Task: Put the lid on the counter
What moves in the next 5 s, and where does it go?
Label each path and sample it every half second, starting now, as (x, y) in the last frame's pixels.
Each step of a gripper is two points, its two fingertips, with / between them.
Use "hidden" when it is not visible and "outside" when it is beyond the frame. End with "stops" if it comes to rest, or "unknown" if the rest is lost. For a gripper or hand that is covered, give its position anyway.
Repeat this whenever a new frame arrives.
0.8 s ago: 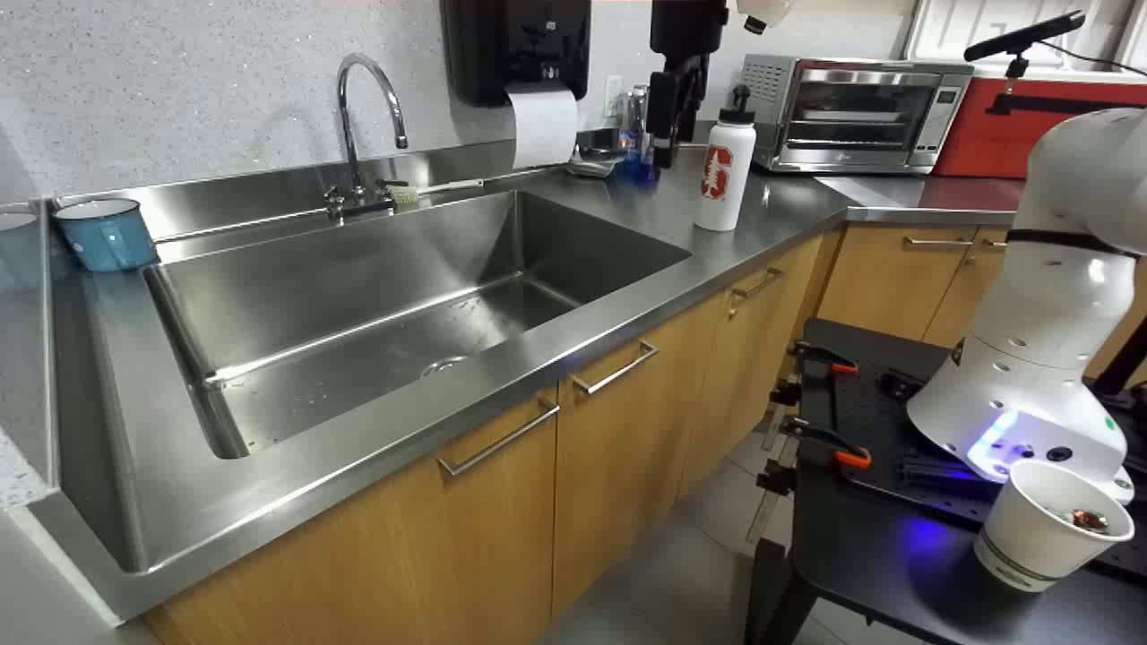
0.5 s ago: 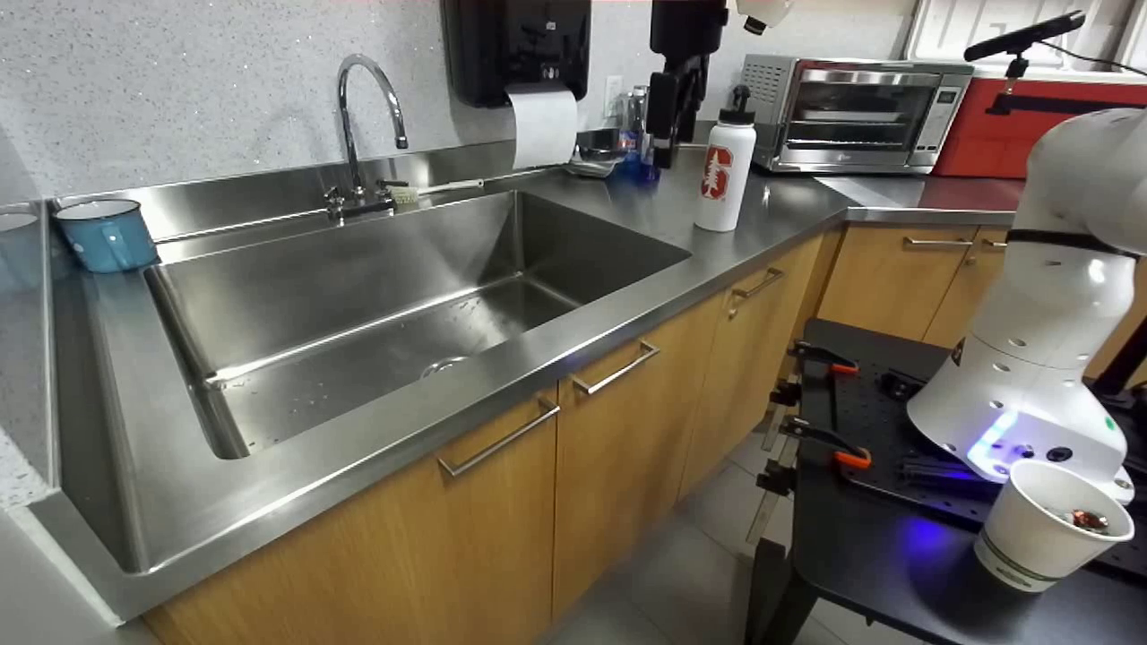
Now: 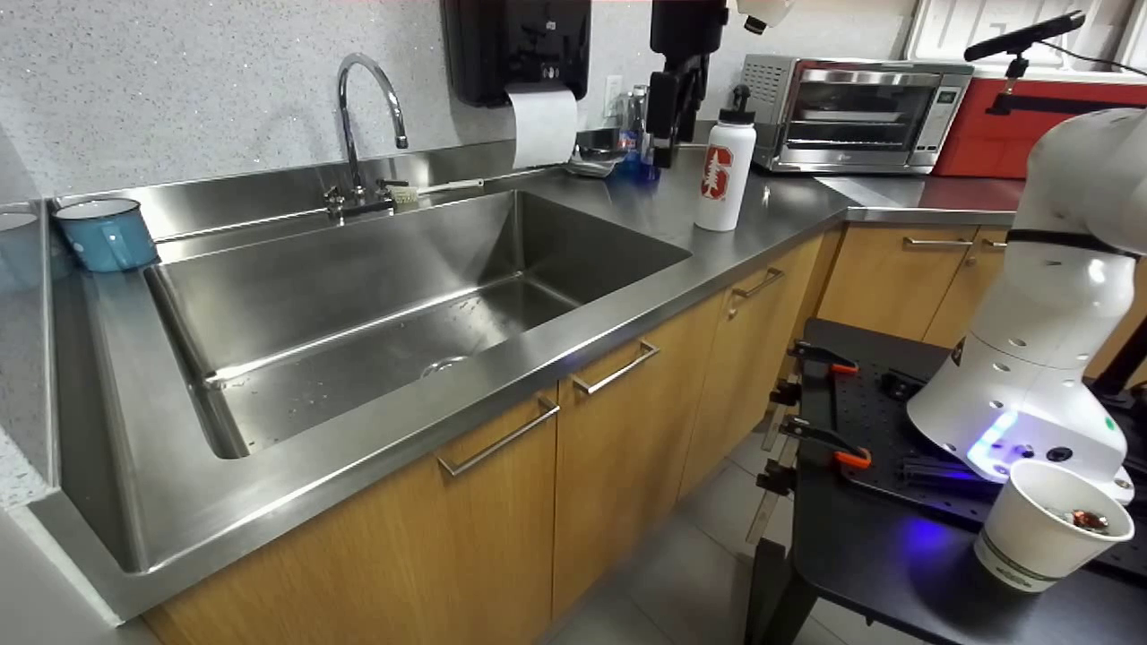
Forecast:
black bottle lid: (738, 108) (738, 108) (738, 108) (738, 108) (738, 108) (738, 108) (738, 108) (738, 107) (736, 101) (736, 93) (733, 72)
gripper: (681, 142)/(662, 166) (683, 97)/(648, 109) (717, 24)/(672, 20) (775, 19)/(726, 11) (788, 53)/(740, 45) (776, 80)/(729, 74) (769, 90)/(723, 85) (758, 100)/(728, 98) (745, 94)/(736, 94) (743, 84)/(733, 83) (749, 61)/(739, 59)

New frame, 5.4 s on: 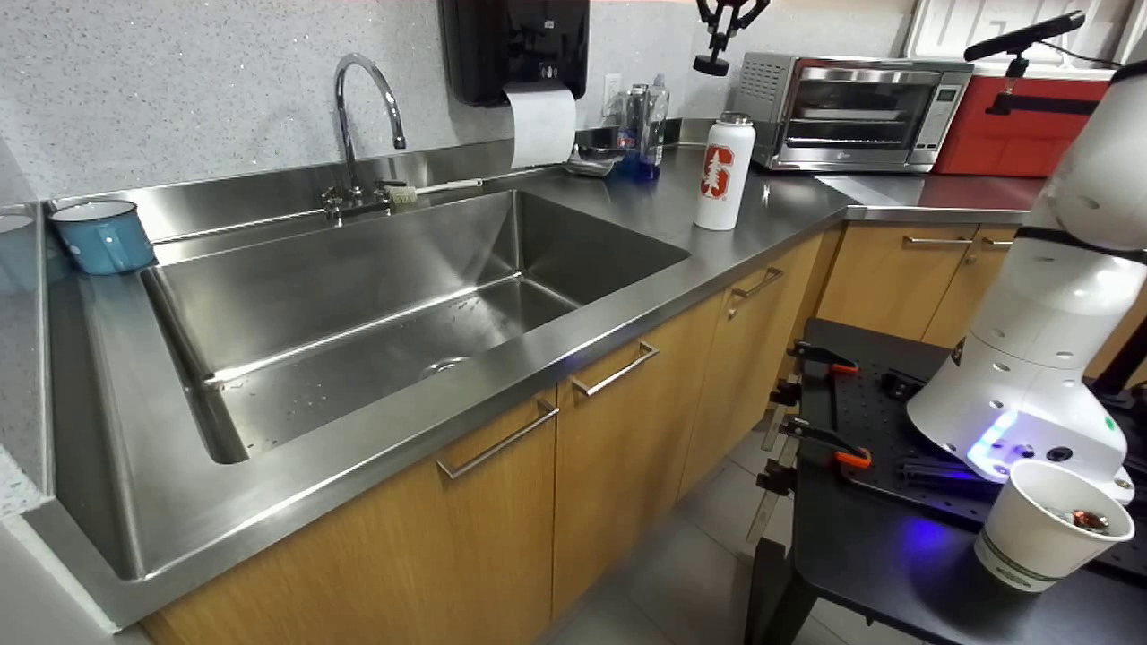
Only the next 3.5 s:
black bottle lid: (713, 57) (675, 102) (653, 142) (644, 171) (642, 196) (642, 208) stops
gripper: (721, 49)/(711, 47) (680, 95)/(671, 94) (659, 135)/(650, 135) (648, 167)/(640, 166) (648, 190)/(640, 189) (655, 190)/(631, 188) (665, 135)/(624, 130) (706, 63)/(659, 59)

